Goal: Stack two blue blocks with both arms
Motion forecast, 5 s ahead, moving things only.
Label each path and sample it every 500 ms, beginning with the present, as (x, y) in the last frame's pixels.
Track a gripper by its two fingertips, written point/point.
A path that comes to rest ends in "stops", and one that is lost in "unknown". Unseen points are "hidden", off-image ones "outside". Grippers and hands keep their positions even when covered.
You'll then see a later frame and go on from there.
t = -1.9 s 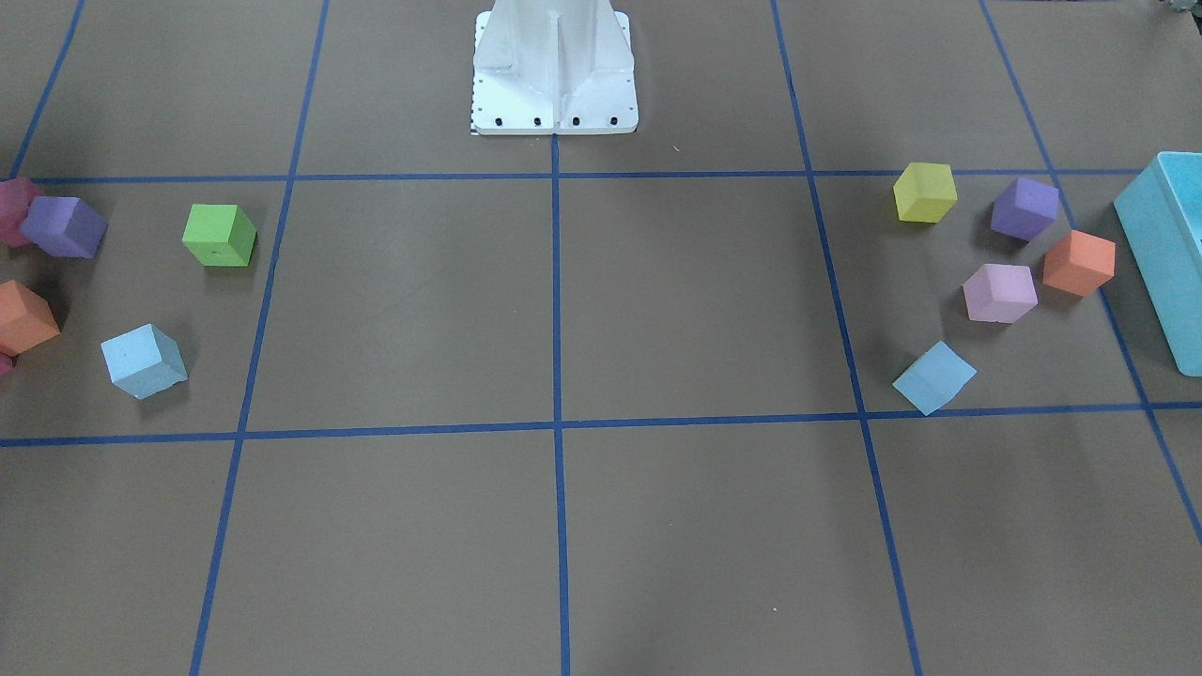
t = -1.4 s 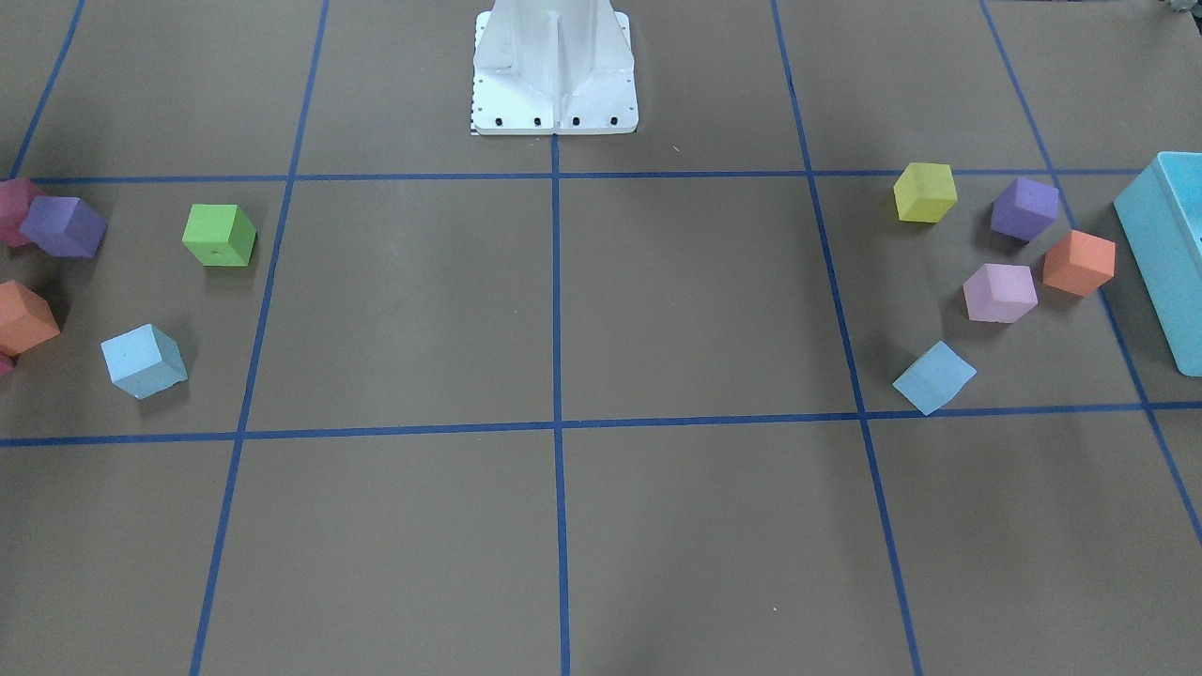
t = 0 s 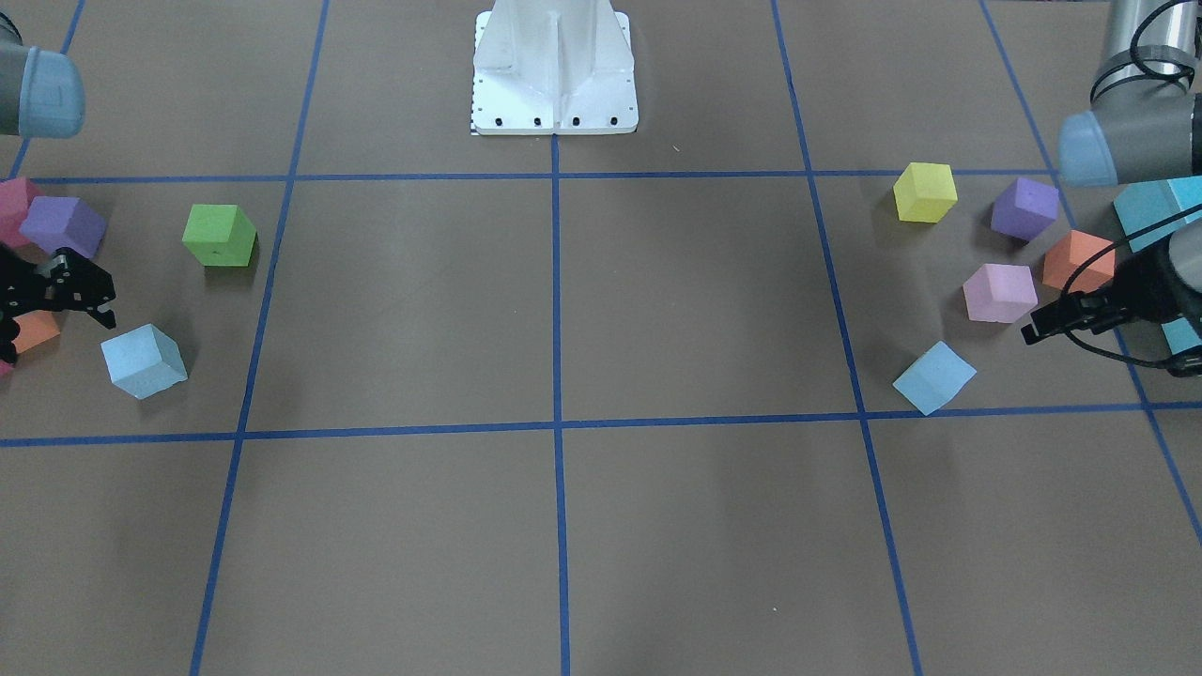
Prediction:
light blue block: (145, 361) (145, 361) (145, 361) (145, 361) (145, 361) (145, 361) (148, 361) (167, 370) (211, 370) (300, 354) (382, 337)
robot's left gripper: (1092, 329)/(1030, 337) (1049, 354)/(992, 366) (1038, 354)/(984, 374) (1009, 353)/(957, 378) (1004, 352)/(953, 379) (997, 353)/(946, 380) (984, 354)/(933, 379) (980, 354)/(929, 378) (976, 357)/(924, 381) (970, 359)/(920, 384) (955, 366)/(910, 392)
robot's right gripper: (107, 324)/(17, 356) (144, 341)/(61, 375) (151, 351)/(78, 383) (152, 348)/(81, 380) (166, 340)/(97, 370) (169, 332)/(102, 363) (179, 335)/(118, 364) (189, 349)/(143, 372) (213, 362)/(169, 383) (306, 342)/(258, 360) (417, 319)/(370, 331)

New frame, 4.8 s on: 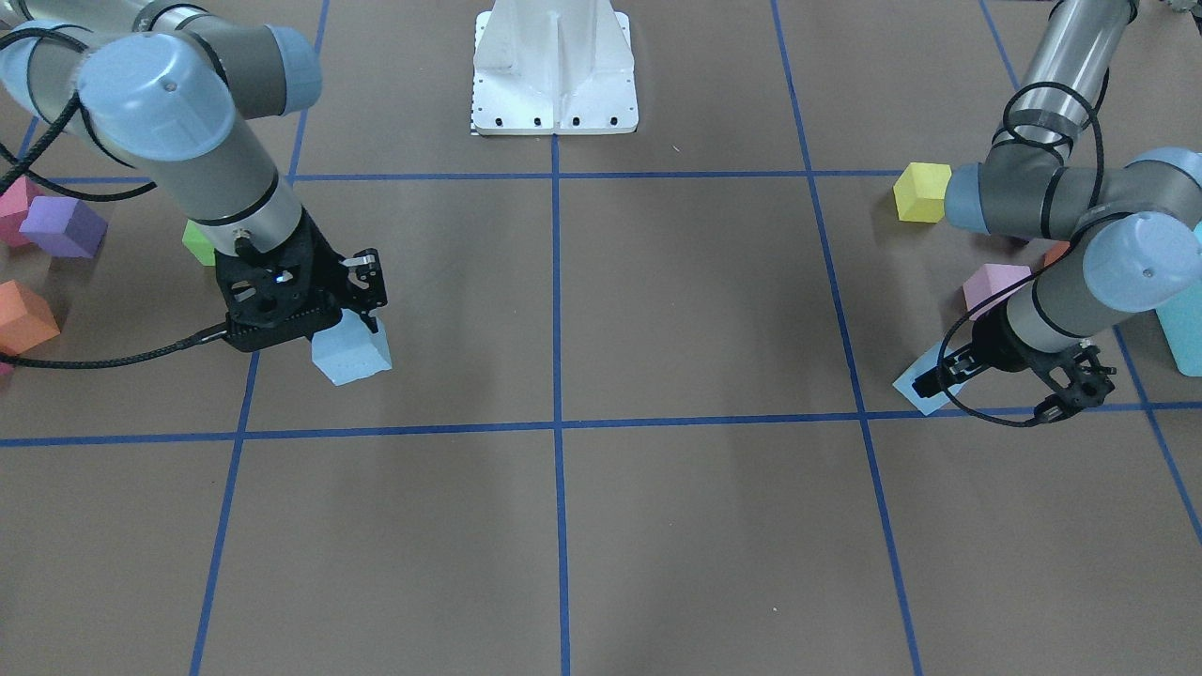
light blue block: (349, 346) (421, 326) (489, 308) (514, 311) (539, 314) (550, 312) (552, 308) stops
light blue block: (933, 377) (928, 380) (920, 382) (897, 372) (874, 362) (862, 358) (856, 358) (850, 357) (800, 356) (709, 351) (626, 337)
robot's left gripper: (964, 365)/(917, 391) (947, 366)/(905, 391) (928, 375)/(898, 393) (910, 371)/(877, 387) (882, 352)/(845, 364) (869, 349)/(830, 359) (863, 347)/(824, 357) (862, 347)/(822, 357) (833, 350)/(791, 358) (728, 347)/(683, 353) (634, 329)/(588, 330)
robot's right gripper: (373, 329)/(326, 344) (467, 304)/(422, 313) (512, 298)/(468, 305) (562, 312)/(521, 316) (569, 307)/(529, 312) (567, 308)/(527, 312) (572, 302)/(531, 305) (583, 288)/(524, 294) (573, 292)/(502, 300) (416, 374)/(332, 390) (297, 429)/(204, 448)

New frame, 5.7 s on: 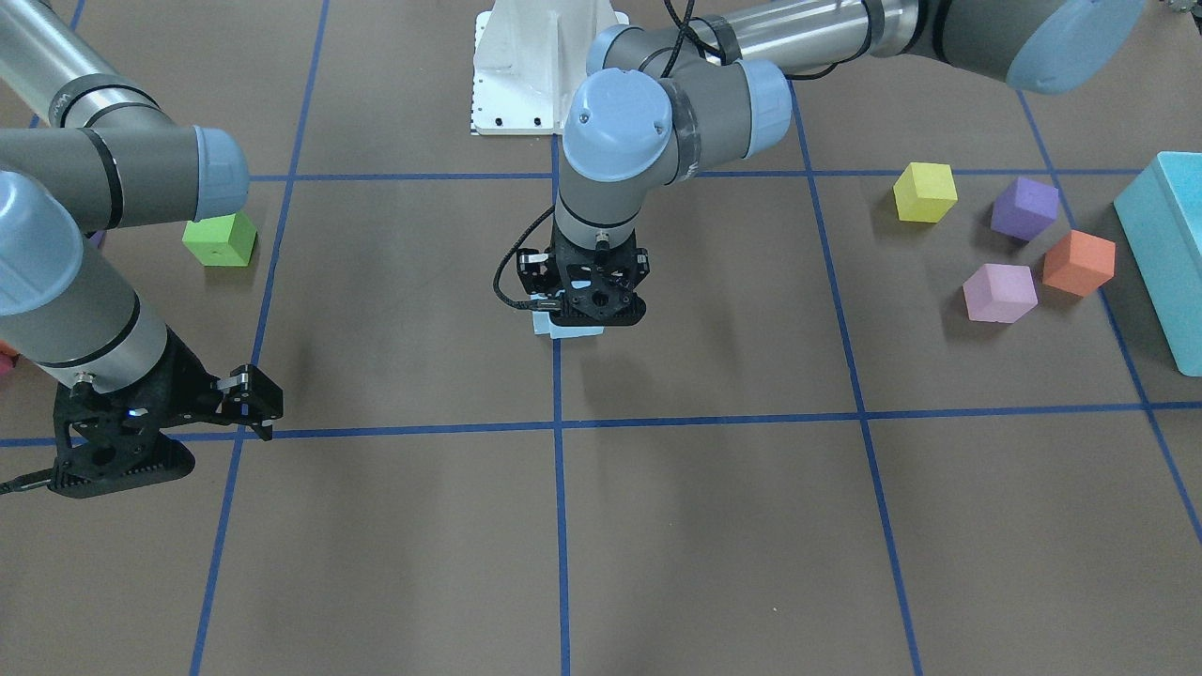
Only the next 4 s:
light blue block: (575, 304) (567, 296) (560, 288) (552, 280) stops
robot's left gripper: (594, 301)/(551, 300) (584, 285)/(542, 285) (578, 276)/(537, 276) (576, 274)/(527, 273) (586, 270)/(517, 269) (657, 258)/(581, 253) (947, 290)/(867, 272) (1200, 270)/(1123, 254) outside/(1175, 219)
robot's right gripper: (267, 434)/(174, 453) (268, 433)/(175, 452) (269, 433)/(176, 453) (269, 433)/(176, 453) (269, 434)/(175, 454) (181, 459)/(77, 475) outside outside outside

